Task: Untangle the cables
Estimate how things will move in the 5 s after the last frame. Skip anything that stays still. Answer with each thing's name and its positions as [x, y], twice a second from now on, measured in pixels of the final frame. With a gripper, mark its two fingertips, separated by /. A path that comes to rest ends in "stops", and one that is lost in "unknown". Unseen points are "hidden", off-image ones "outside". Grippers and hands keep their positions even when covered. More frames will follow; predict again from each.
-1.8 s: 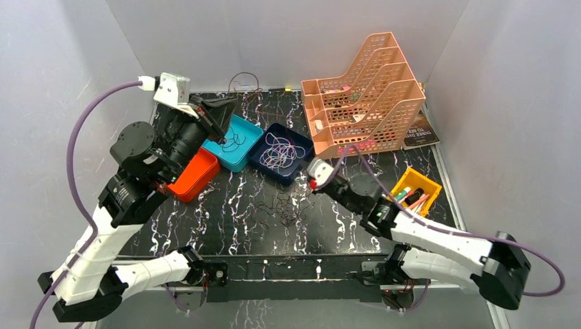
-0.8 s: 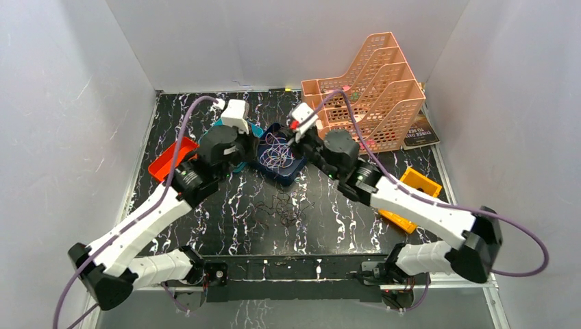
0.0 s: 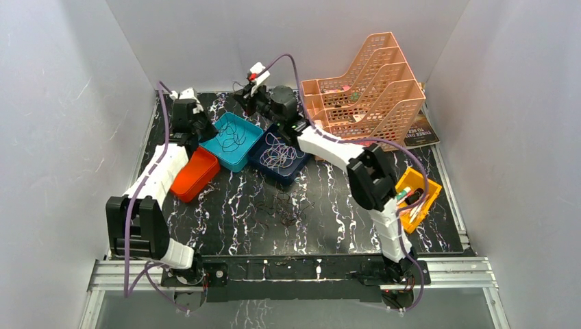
robot's left gripper: [214, 129]/[215, 129] [217, 129]/[218, 129] [226, 137]/[226, 137] [225, 139]/[226, 139] [221, 142]/[222, 141] [217, 144]/[224, 141] [211, 129]/[223, 125] [233, 124]/[250, 120] [236, 133]/[250, 120] [240, 137]/[250, 125] [237, 128]/[240, 124]
robot's right gripper: [233, 94]/[233, 94] [230, 112]/[230, 112] [233, 121]/[233, 121] [236, 137]/[240, 132] [238, 127]/[248, 114] [265, 142]/[277, 130] [291, 163]/[306, 151] [308, 188]/[324, 180] [311, 185]/[327, 179] stops

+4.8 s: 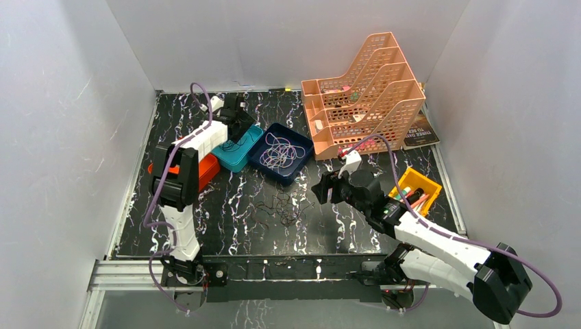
robot's left gripper: [240, 134]/[249, 123] [235, 126]/[237, 124] [235, 131]/[236, 130] [235, 140]/[236, 139] [230, 137]/[237, 132] [223, 131]/[236, 122] [223, 142]/[239, 135] [216, 171]/[233, 164] [211, 175]/[229, 167] stops
robot's right gripper: [313, 187]/[329, 181] [313, 186]/[329, 181] [313, 187]/[329, 181] [312, 188]/[328, 182] [312, 188]/[329, 182] [316, 187]/[334, 183] [316, 193]/[338, 189] [297, 207]/[313, 193] [276, 215]/[285, 203] [279, 206]/[280, 206] [283, 189]/[283, 189]

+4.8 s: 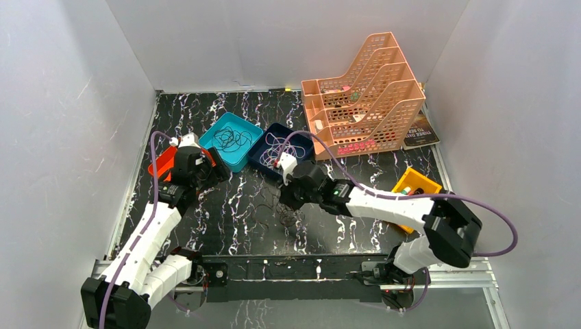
thin black cable: [275, 212] [275, 211] [277, 208] [278, 206] [278, 206] [278, 206] [278, 206] [278, 206] [278, 206] [278, 206] [274, 195]
thin brown cable: [287, 210] [290, 206] [296, 198] [299, 195] [300, 195] [300, 195] [300, 195] [300, 195] [300, 195] [300, 195] [303, 191]
robot's left gripper: [209, 178]/[228, 169] [213, 179]/[232, 171] [219, 178]/[238, 171] [235, 184]/[251, 179] [254, 198]/[269, 194] [258, 201]/[271, 196] [263, 197]/[273, 193] [267, 196]/[274, 193] [268, 200]/[275, 197] [270, 200]/[274, 198] [263, 187]/[264, 187]
robot's right gripper: [280, 199]/[280, 199] [289, 182]/[289, 182] [311, 168]/[311, 168] [323, 164]/[323, 164] [325, 169]/[325, 169] [325, 172]/[325, 172] [325, 173]/[325, 173] [326, 173]/[326, 173] [326, 173]/[326, 173] [325, 173]/[325, 173] [333, 169]/[333, 169]

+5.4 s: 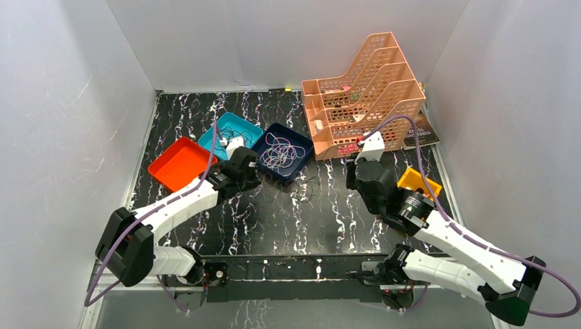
thin black cable: [271, 182] [236, 149] [227, 144] [219, 141] [213, 145] [212, 148] [215, 145] [218, 141] [221, 137] [224, 137] [227, 138]
thin brown cable: [307, 186] [324, 171] [354, 171] [381, 176] [374, 178] [357, 180] [344, 186] [332, 194] [320, 201] [316, 204] [316, 204]
robot's left gripper: [254, 180]/[254, 179] [217, 161]/[218, 161] [196, 161]/[197, 160] [182, 162]/[182, 162] [194, 144]/[195, 143] [197, 140]/[198, 139] [197, 117]/[198, 117] [208, 112]/[209, 112] [214, 115]/[215, 115] [219, 118]/[220, 118] [226, 121]/[226, 121]
robot's right gripper: [348, 164]/[348, 164] [368, 158]/[368, 158] [393, 150]/[393, 150] [424, 144]/[424, 144] [384, 139]/[384, 139] [368, 123]/[368, 123] [324, 159]/[324, 159] [313, 184]/[321, 178] [316, 180]/[327, 173] [317, 182]/[329, 174] [319, 184]/[330, 177]

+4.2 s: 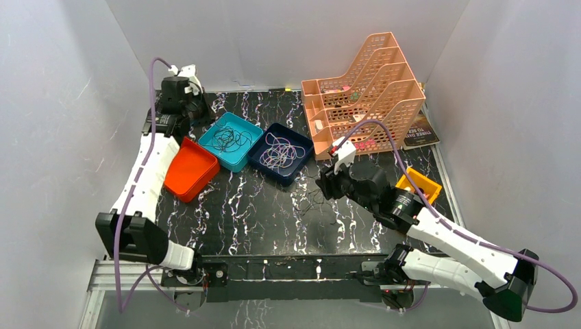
robot's left gripper: [214, 115]/[215, 115] [219, 119]/[220, 118] [226, 121]/[226, 121] [233, 127]/[234, 127] [233, 132]/[236, 131] [225, 121]/[236, 118] [222, 126]/[235, 124] [259, 173]/[274, 172] [279, 195]/[303, 195] [295, 199]/[321, 202] [294, 198]/[320, 203]
robot's right gripper: [316, 180]/[327, 173] [317, 182]/[329, 174] [319, 184]/[330, 177] [318, 185]/[330, 178] [317, 186]/[329, 179] [316, 187]/[328, 180] [315, 187]/[328, 181] [326, 184]/[341, 182] [336, 180]/[350, 182] [345, 174]/[359, 176] [345, 175]/[359, 177]

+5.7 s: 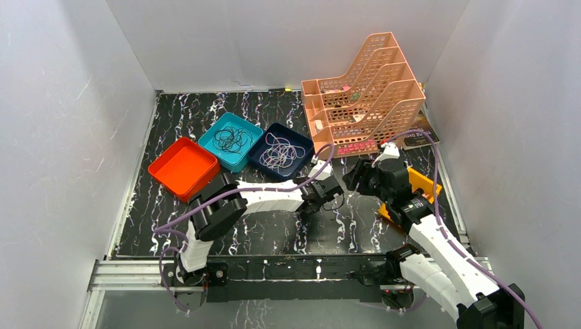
thin brown cable: [327, 201] [319, 198] [285, 186] [225, 158] [186, 145] [169, 153] [184, 160] [184, 167] [183, 173] stops
robot's left gripper: [304, 199]/[306, 200] [303, 192]/[304, 193] [287, 174]/[288, 174] [221, 146]/[222, 146] [174, 149]/[175, 148] [166, 151]/[166, 150] [184, 151]/[185, 151] [190, 161]/[191, 160] [185, 165]/[186, 164] [184, 168]/[194, 157] [168, 161]/[184, 147]

